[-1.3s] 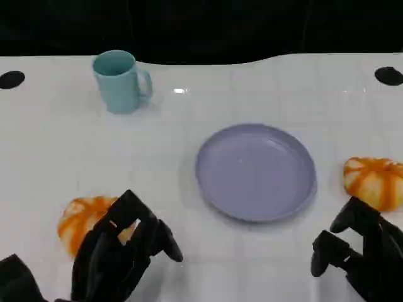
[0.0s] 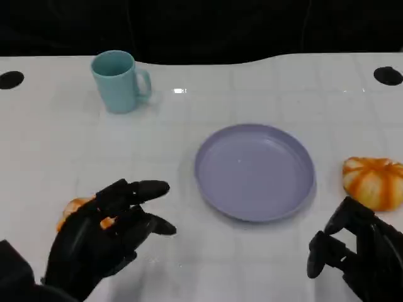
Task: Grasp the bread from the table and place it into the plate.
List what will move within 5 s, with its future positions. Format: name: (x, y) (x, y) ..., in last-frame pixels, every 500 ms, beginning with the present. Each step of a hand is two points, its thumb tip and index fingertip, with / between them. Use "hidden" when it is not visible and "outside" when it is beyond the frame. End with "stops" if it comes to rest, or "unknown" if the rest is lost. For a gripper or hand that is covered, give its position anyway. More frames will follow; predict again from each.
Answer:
orange-striped bread bun: (96, 226) (96, 226) (96, 226) (96, 226) (98, 226) (100, 225) (110, 214) (123, 196) (137, 178) (160, 164) (185, 152)
left robot hand: (174, 232)/(168, 187) (149, 242)/(157, 167) (109, 257)/(132, 174) (102, 258)/(122, 184) (100, 254)/(120, 191) (104, 243)/(120, 197) (116, 227)/(125, 190) (131, 208)/(134, 172) (146, 190)/(144, 155) (167, 176)/(166, 141) (191, 163)/(193, 128)

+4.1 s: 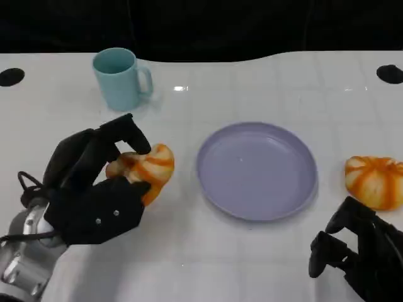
orange-striped bread bun: (140, 174) (165, 162) (190, 149) (214, 145) (236, 152) (243, 154) (250, 159) (259, 178) (261, 183) (259, 183) (258, 183)
left robot hand: (149, 186)/(145, 152) (172, 173)/(172, 138) (196, 161)/(198, 125) (217, 156)/(223, 121) (235, 164)/(247, 132) (245, 163)/(255, 135) (249, 165)/(271, 123) (255, 167)/(276, 106) (256, 169)/(275, 105) (243, 169)/(261, 109) (224, 173)/(235, 120)

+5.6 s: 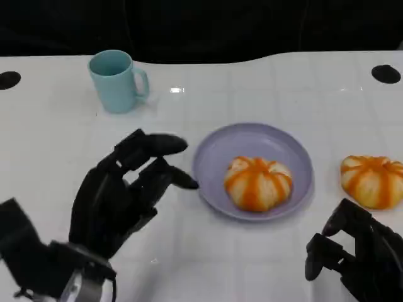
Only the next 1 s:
left robot hand: (197, 186)/(186, 145) (181, 252)/(157, 216) (180, 257)/(157, 219)

